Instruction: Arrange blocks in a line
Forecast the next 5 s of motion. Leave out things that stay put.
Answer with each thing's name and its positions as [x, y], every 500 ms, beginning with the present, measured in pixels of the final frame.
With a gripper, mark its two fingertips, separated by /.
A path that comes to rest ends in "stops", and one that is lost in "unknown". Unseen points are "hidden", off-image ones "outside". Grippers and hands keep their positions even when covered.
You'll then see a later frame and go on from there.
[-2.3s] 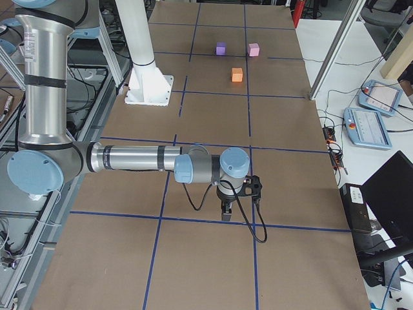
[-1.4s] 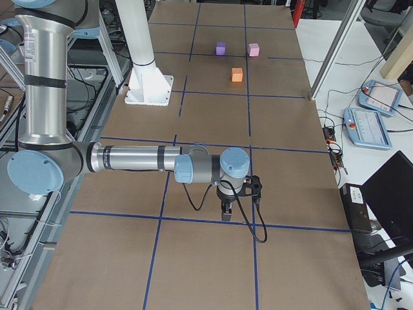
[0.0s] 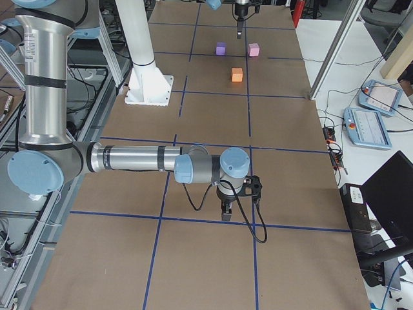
orange block: [237, 75] [237, 75] [237, 75] [237, 75] [237, 75] [238, 74] [238, 73] [239, 69] [239, 57] [239, 52] [240, 47]
robot's left gripper: [236, 35]/[236, 40] [235, 48]/[235, 54] [232, 59]/[233, 67] [234, 64]/[236, 73] [235, 66]/[237, 75] [233, 70]/[235, 78] [231, 73]/[232, 80] [234, 70]/[235, 74] [233, 57]/[234, 61] [236, 47]/[237, 51] [236, 43]/[236, 47]

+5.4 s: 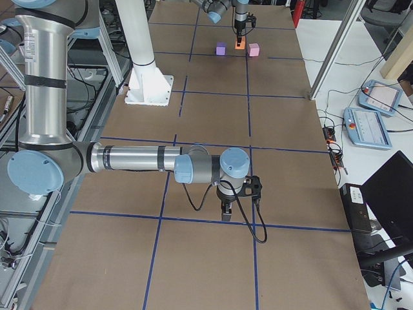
robot's left gripper: [235, 43]/[235, 47] [235, 45]/[235, 49] [233, 46]/[233, 50] [233, 46]/[233, 50] [233, 47]/[233, 51] [232, 48]/[232, 52] [232, 45]/[233, 52] [233, 41]/[232, 47] [242, 22]/[240, 28] outside/[238, 5] outside

